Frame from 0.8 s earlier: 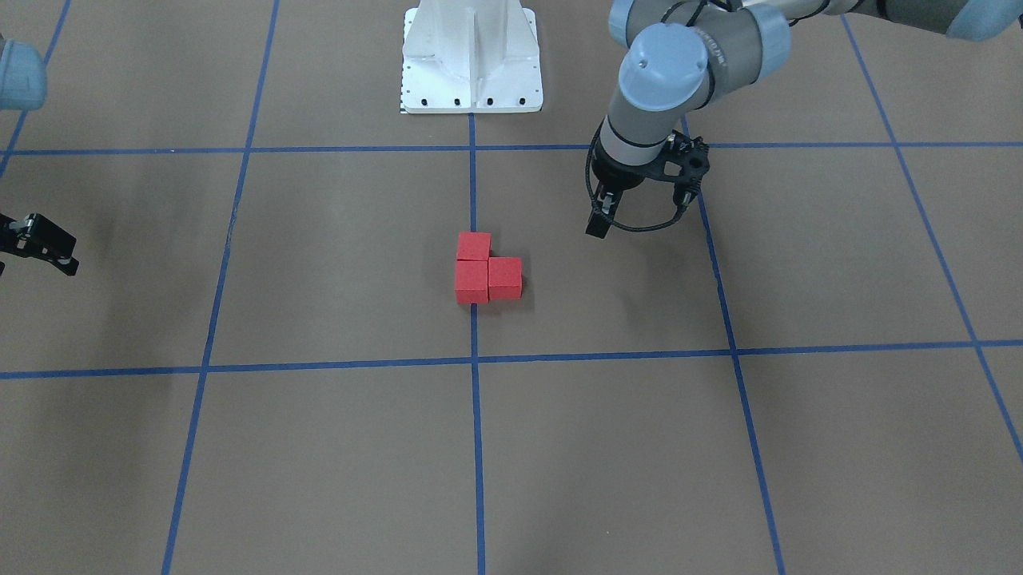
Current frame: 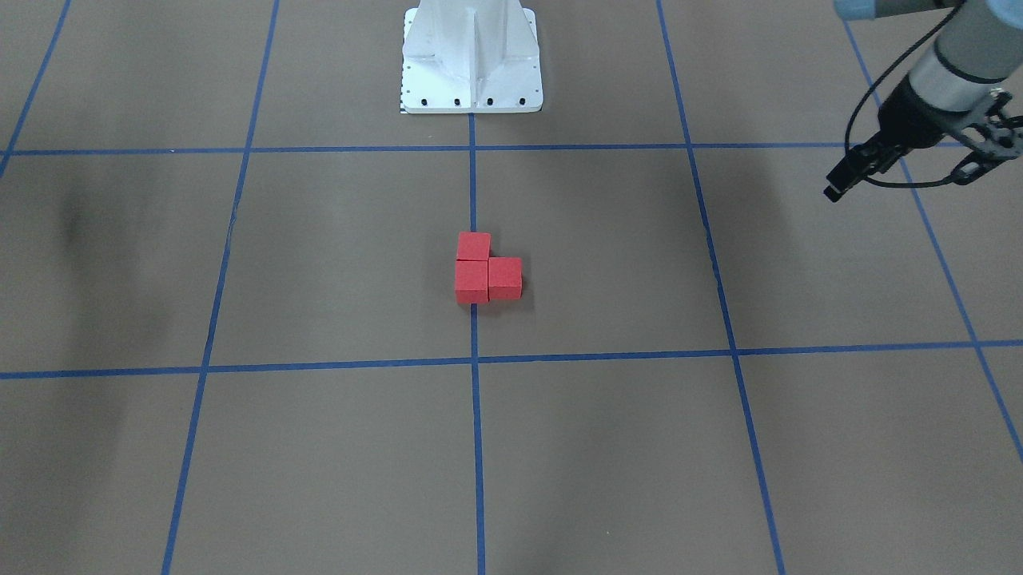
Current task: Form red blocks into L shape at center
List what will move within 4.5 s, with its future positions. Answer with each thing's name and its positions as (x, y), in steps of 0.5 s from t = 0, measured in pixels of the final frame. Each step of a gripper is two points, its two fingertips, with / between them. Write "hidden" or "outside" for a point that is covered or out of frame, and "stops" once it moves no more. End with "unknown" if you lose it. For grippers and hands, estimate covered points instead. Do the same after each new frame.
robot's left gripper: (869, 173)/(824, 199) outside/(973, 190) outside stops

